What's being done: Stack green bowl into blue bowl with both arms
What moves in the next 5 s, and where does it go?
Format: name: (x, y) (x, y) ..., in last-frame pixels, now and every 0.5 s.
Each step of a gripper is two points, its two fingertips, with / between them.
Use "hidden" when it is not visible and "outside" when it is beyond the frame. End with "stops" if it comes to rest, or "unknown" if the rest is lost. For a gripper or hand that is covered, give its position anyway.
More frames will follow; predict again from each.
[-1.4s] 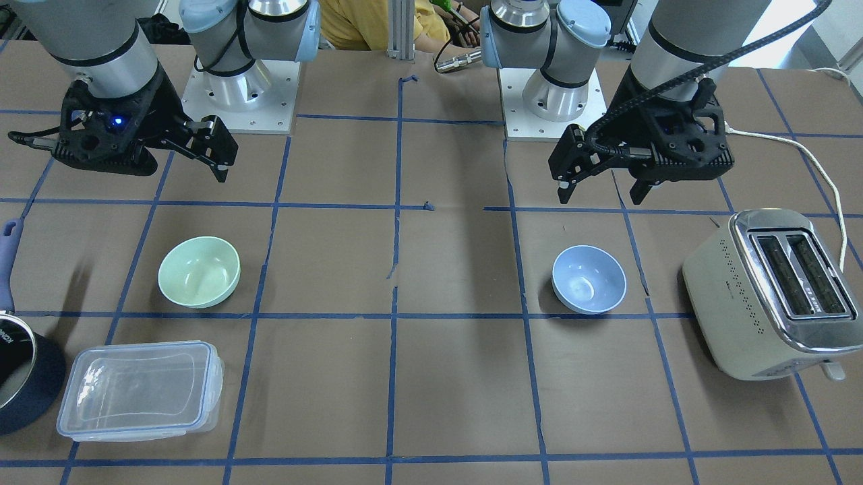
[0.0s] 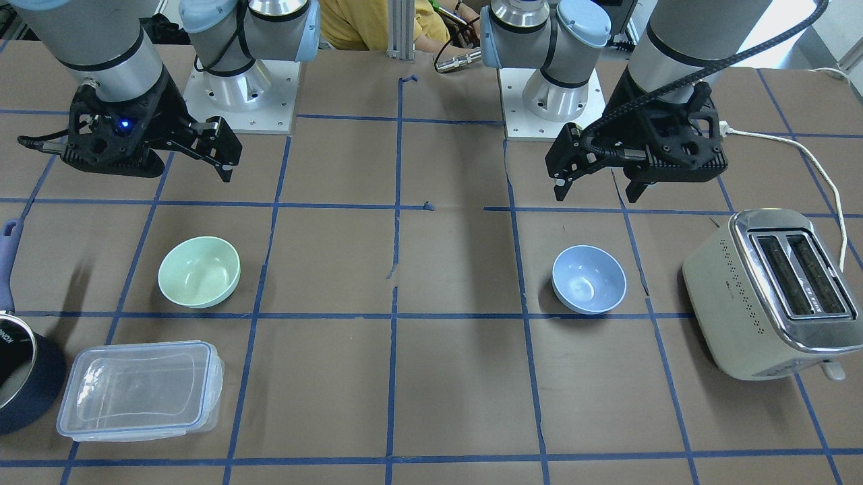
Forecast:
blue bowl: (589, 279) (589, 279) (589, 279) (589, 279) (589, 279) (589, 279) (589, 279) (574, 282) (531, 291) (489, 298) (450, 303)
robot's left gripper: (630, 193)/(563, 193) (628, 194)/(562, 194) (630, 193)/(563, 194) (635, 202)/(571, 203) (651, 246)/(597, 245) (656, 258)/(608, 256) (646, 275)/(607, 273) (622, 278)/(613, 277) (586, 282)/(584, 282) (523, 303)/(520, 303) (457, 311)/(454, 311)
robot's right gripper: (227, 177)/(161, 171) (228, 178)/(161, 173) (234, 179)/(169, 173) (233, 179)/(168, 173) (233, 183)/(169, 176) (249, 216)/(190, 210) (263, 248)/(209, 252) (263, 253)/(212, 259) (269, 247)/(219, 253) stops

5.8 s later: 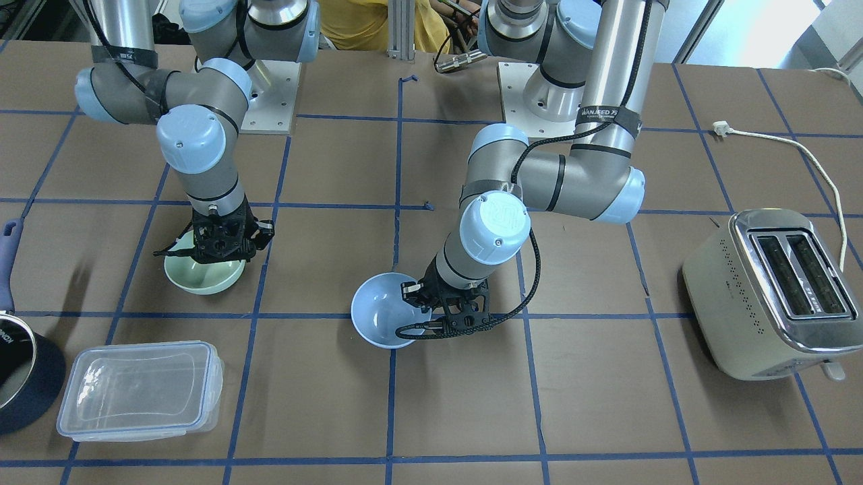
green bowl: (205, 263) (192, 265) (179, 267) (217, 275) (277, 285) (325, 292) (353, 296) (371, 299) (385, 303) (389, 306) (391, 309)
robot's left gripper: (428, 304)/(425, 304) (471, 303)/(439, 306) (579, 263)/(533, 260) (624, 203)/(568, 202) (625, 199)/(561, 201) (629, 209)/(564, 211) stops
robot's right gripper: (249, 258)/(243, 259) (240, 260)/(237, 260) (226, 258)/(223, 259) (266, 272)/(263, 272) (324, 288)/(321, 288) (381, 305)/(378, 304) (407, 318)/(405, 317) (420, 320)/(417, 319) (424, 317)/(420, 315) (434, 320)/(406, 308) (416, 312)/(357, 295)

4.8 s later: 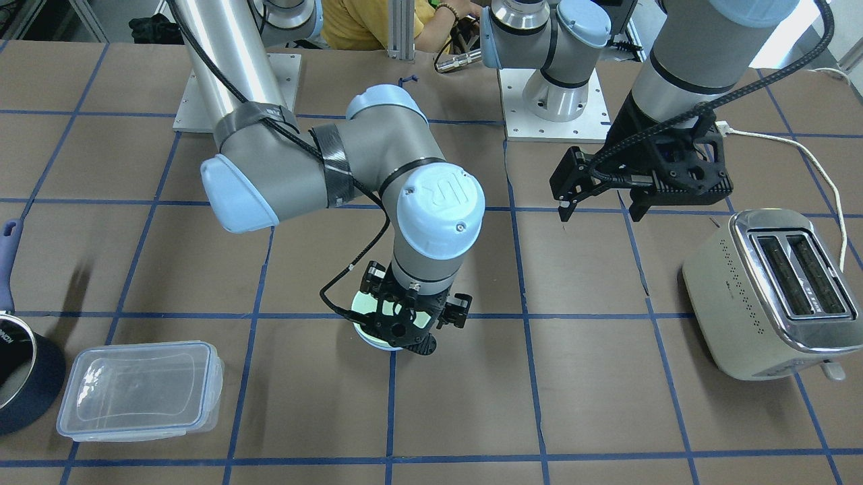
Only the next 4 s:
robot's right gripper: (434, 321)/(386, 303) (384, 302)/(320, 288) (279, 286)/(204, 279) (236, 221)/(166, 215) (239, 205)/(170, 201) (244, 191)/(176, 189) (242, 167)/(176, 163) (232, 160)/(164, 153) (234, 158)/(166, 152)

